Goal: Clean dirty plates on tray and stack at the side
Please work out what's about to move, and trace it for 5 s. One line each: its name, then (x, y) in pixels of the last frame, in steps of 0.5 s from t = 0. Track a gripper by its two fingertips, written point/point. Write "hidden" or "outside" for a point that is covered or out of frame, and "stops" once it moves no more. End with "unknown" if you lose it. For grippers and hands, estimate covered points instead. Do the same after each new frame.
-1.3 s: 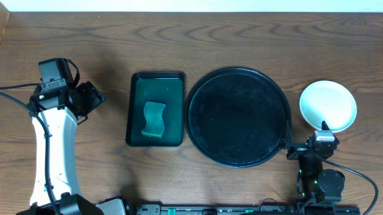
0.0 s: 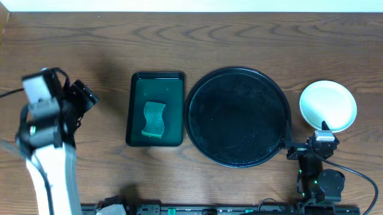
robot's left gripper: (63, 108)/(85, 91) (41, 125)/(67, 105) (42, 142)/(70, 123) (61, 183)/(91, 171) (63, 193)/(93, 183) (61, 189)/(91, 182) (58, 134)/(90, 138) (82, 115)/(110, 118) (97, 114)/(121, 114) (107, 119)/(129, 117) (110, 124)/(133, 122)

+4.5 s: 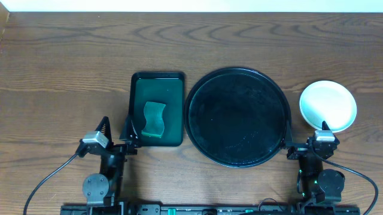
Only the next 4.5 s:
robot's left gripper: (107, 119)/(129, 117) (110, 124)/(133, 122) stops

